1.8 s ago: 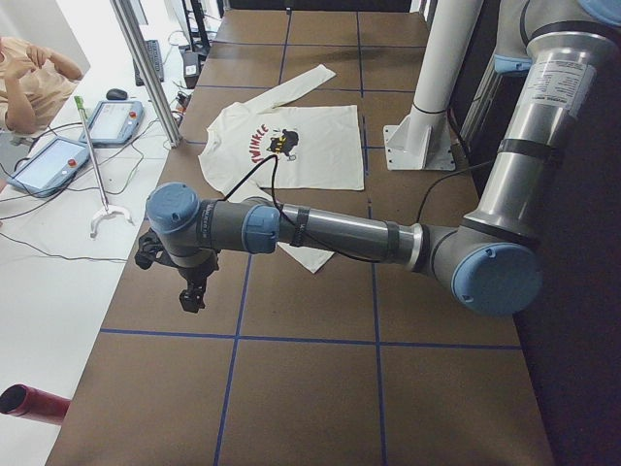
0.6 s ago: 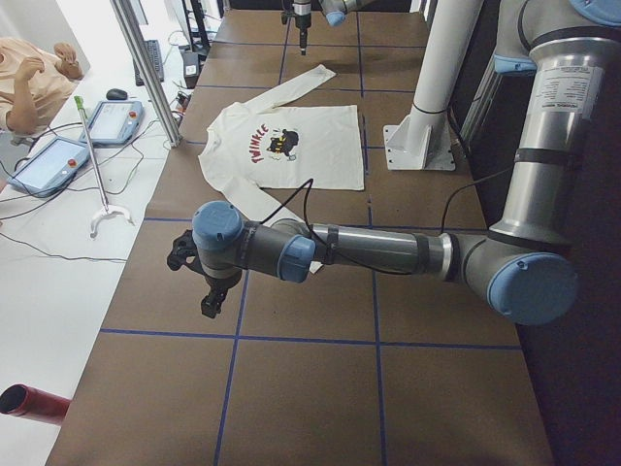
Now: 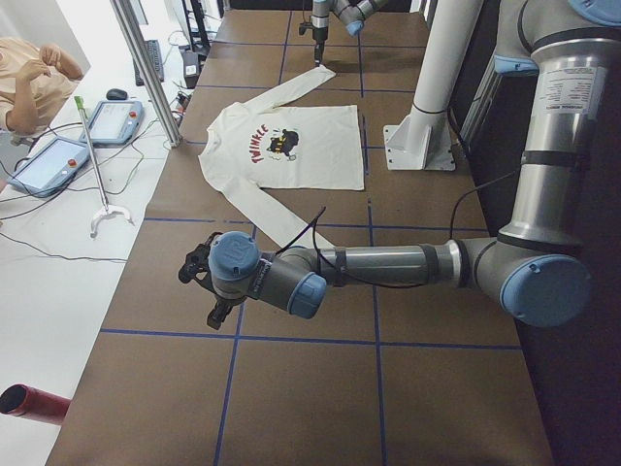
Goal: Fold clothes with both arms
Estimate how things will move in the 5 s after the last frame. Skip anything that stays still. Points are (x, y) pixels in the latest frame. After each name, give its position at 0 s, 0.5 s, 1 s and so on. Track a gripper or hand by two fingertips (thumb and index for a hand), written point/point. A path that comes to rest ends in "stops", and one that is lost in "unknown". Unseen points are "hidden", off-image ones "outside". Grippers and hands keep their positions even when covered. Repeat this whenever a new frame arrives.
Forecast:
human hand on the left: (42, 71)/(49, 72) (34, 66)/(40, 65) (27, 61)/(31, 58) (24, 57)/(27, 53) (26, 60)/(30, 58) (27, 60)/(32, 60) (25, 58)/(31, 57) stops
human hand on the right: (42, 54)/(42, 61) (37, 57)/(39, 64) (32, 55)/(33, 60) (26, 47)/(20, 42) (24, 47)/(17, 40) (23, 47)/(16, 41) (24, 49)/(16, 43) (24, 50)/(17, 46) stops
robot's left gripper: (221, 319)/(241, 288) (222, 319)/(241, 288) (222, 319)/(241, 288) (220, 317)/(240, 285) (219, 315)/(239, 284) (219, 315)/(239, 284) (232, 293)/(246, 263) (265, 274)/(266, 247) (296, 273)/(294, 251) (309, 272)/(307, 253) (312, 273)/(310, 257)
robot's right gripper: (318, 67)/(320, 61) (322, 68)/(324, 63) (322, 67)/(322, 67) (307, 70)/(307, 70) (276, 102)/(276, 102) (263, 157)/(263, 157) (255, 164)/(260, 159) (254, 117)/(264, 111) (262, 89)/(269, 84) stops

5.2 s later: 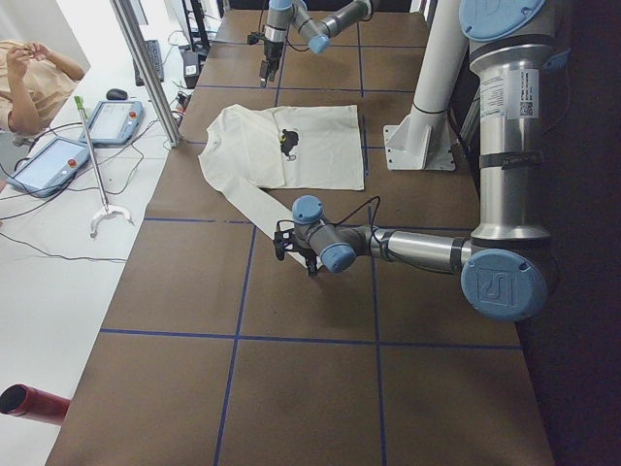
cream long-sleeve shirt: (278, 160) (278, 159) (278, 158) (278, 154) (278, 149) stops
human hand on the left: (25, 56)/(31, 53) (25, 58)/(31, 55) (25, 59)/(30, 56) (27, 60)/(32, 57) (29, 60)/(35, 59) (29, 59)/(35, 58) (28, 59)/(34, 58) (31, 59)/(37, 58) (32, 60)/(38, 60) (33, 60)/(39, 61) (36, 64)/(44, 67)
human hand on the right: (28, 51)/(21, 47) (26, 52)/(19, 48) (24, 52)/(16, 49) (24, 52)/(16, 49) (26, 51)/(18, 49) (26, 50)/(18, 48) (26, 50)/(18, 48) (27, 51)/(19, 48) (29, 52)/(23, 50) (31, 54)/(26, 52) (33, 55)/(29, 58)
robot's left gripper: (312, 273)/(311, 259) (313, 274)/(312, 262) (313, 252)/(313, 251) (307, 166)/(307, 166) (273, 106)/(273, 105) (267, 94)/(267, 93) (270, 101)/(270, 98) (276, 97)/(275, 80) (279, 117)/(279, 99) (275, 143)/(275, 127) (274, 149)/(274, 133)
robot's right gripper: (263, 87)/(271, 82) (263, 88)/(271, 82) (264, 88)/(271, 83) (267, 80)/(274, 75) (275, 51)/(277, 45) (279, 38)/(280, 32) (280, 38)/(281, 32) (284, 41)/(286, 35) (304, 74)/(309, 69) (343, 109)/(349, 102) (360, 113)/(366, 106)

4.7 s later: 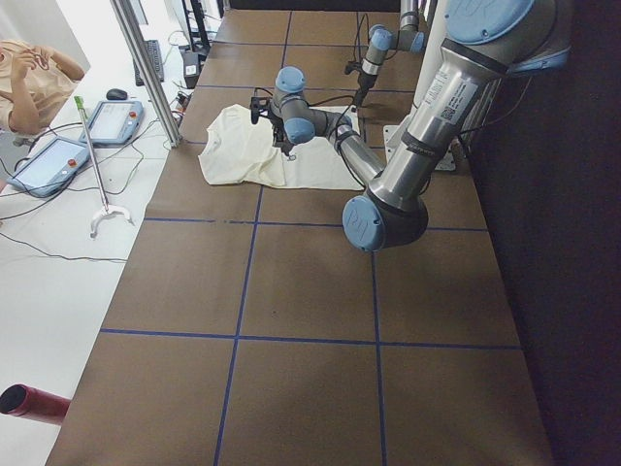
human hand on the left: (33, 60)/(40, 61) (38, 66)/(46, 70) (27, 64)/(31, 64) (13, 61)/(13, 56) (18, 61)/(21, 57) (20, 62)/(27, 59) (8, 61)/(10, 55) (32, 69)/(41, 69) (34, 68)/(43, 69) (32, 67)/(42, 66) (29, 66)/(38, 64)
human hand on the right: (32, 54)/(27, 52) (33, 56)/(31, 60) (34, 55)/(34, 61) (36, 54)/(38, 61) (37, 52)/(40, 61) (37, 52)/(41, 61) (39, 54)/(42, 63) (39, 54)/(43, 63) (40, 55)/(44, 64) stops
robot's left gripper: (275, 146)/(275, 130) (274, 149)/(274, 133) (274, 150)/(274, 133) (275, 151)/(274, 134) (299, 158)/(296, 142) (349, 177)/(342, 163) (359, 185)/(352, 172) (365, 192)/(358, 181) (365, 192)/(360, 185) (366, 184)/(365, 184) (372, 167)/(371, 167)
robot's right gripper: (353, 112)/(358, 105) (360, 113)/(365, 106) (354, 110)/(358, 105) (354, 110)/(356, 107) (351, 105)/(351, 105) (349, 102)/(349, 102) (349, 102)/(349, 102) (349, 102)/(349, 101) (349, 102)/(349, 101) (349, 101)/(349, 101) (364, 94)/(364, 94)

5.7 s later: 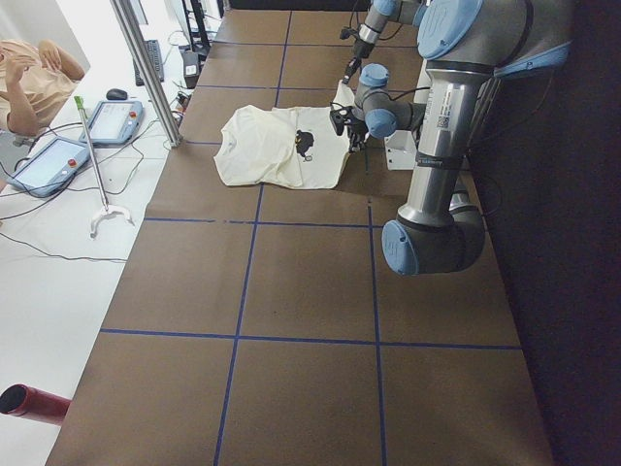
cream long-sleeve shirt: (284, 145) (276, 145) (269, 146) (262, 147) (262, 147) (261, 148) (261, 149) (261, 149) (269, 145) (292, 133) (315, 122)
robot's left gripper: (353, 152)/(353, 152) (304, 159)/(303, 158) (260, 172)/(260, 171) (242, 175)/(242, 174) (237, 181)/(236, 180) (233, 174)/(233, 167) (236, 169)/(236, 154) (238, 168)/(237, 154) (238, 167)/(237, 153) (238, 165)/(237, 151) (240, 156)/(239, 141)
robot's right gripper: (345, 84)/(345, 84) (301, 92)/(301, 92) (262, 94)/(262, 94) (251, 98)/(251, 98) (251, 100)/(251, 100) (253, 102)/(258, 96) (288, 106)/(294, 101) (297, 109)/(304, 103) (302, 110)/(305, 107) (314, 107)/(315, 107) (365, 88)/(365, 88)

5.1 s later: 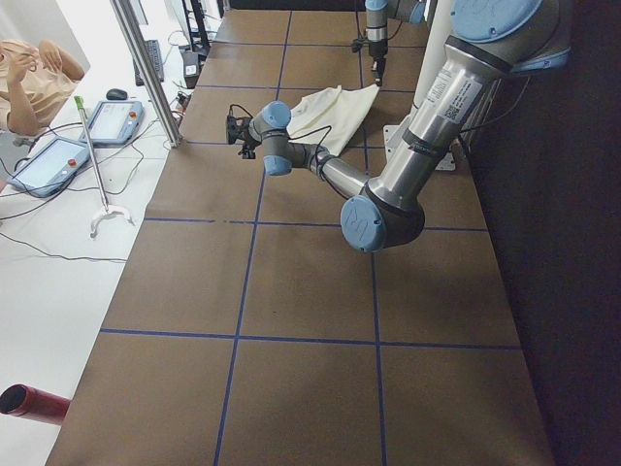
cream long-sleeve shirt: (319, 120) (342, 120) (344, 120) (344, 120) (344, 120) (344, 120) (333, 127) (318, 134) (298, 143) (278, 152) (271, 155)
human hand on the left: (27, 64)/(34, 60) (34, 74)/(45, 78) (28, 67)/(39, 68) (22, 59)/(31, 56) (17, 59)/(23, 53) (13, 58)/(14, 50) (21, 62)/(28, 59) (29, 66)/(40, 68) stops
robot's left gripper: (241, 154)/(240, 140) (249, 146)/(247, 130) (305, 155)/(298, 142) (331, 165)/(324, 154) (335, 164)/(329, 156) (331, 166)/(327, 161) (321, 165)/(321, 164) (262, 153)/(261, 152) (212, 146)/(212, 145) (227, 149)/(224, 137) (233, 152)/(230, 140)
robot's right gripper: (379, 87)/(379, 87) (396, 88)/(398, 84) (329, 82)/(339, 78) (308, 81)/(317, 77) (307, 82)/(316, 77) (307, 82)/(316, 77) (307, 82)/(316, 77) (307, 82)/(316, 77) (304, 84)/(313, 79) (298, 104)/(307, 98) (299, 136)/(306, 126)

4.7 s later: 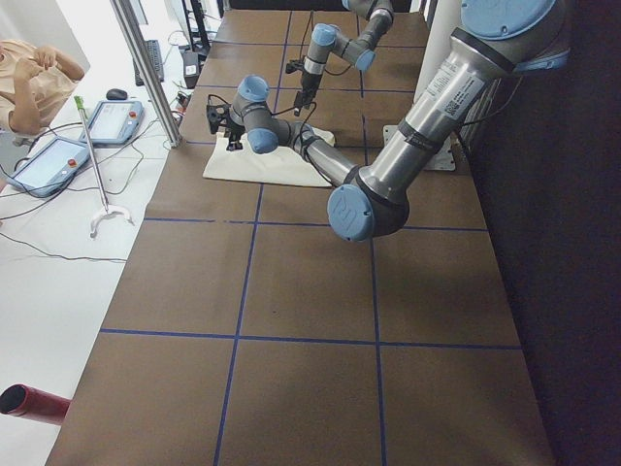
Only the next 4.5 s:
human hand on the left: (32, 67)/(40, 68) (34, 70)/(42, 71) (35, 72)/(45, 74) (33, 70)/(41, 70) (26, 65)/(28, 60) (21, 65)/(19, 57) (33, 83)/(42, 89) (34, 78)/(44, 82) (36, 72)/(47, 75) (35, 70)/(46, 72)
human hand on the right: (36, 56)/(40, 65) (35, 56)/(39, 65) (35, 56)/(38, 65) (33, 55)/(35, 63) (32, 55)/(30, 61) (32, 56)/(28, 61) (36, 54)/(32, 61) (36, 55)/(36, 63) (37, 55)/(39, 64) (38, 55)/(40, 64)
robot's right gripper: (297, 117)/(306, 110) (304, 140)/(309, 128) (314, 146)/(315, 131) (317, 145)/(317, 129) (321, 121)/(319, 106) (322, 114)/(320, 99) (320, 121)/(324, 108) (322, 126)/(329, 119) (325, 128)/(331, 122) (329, 126)/(329, 126)

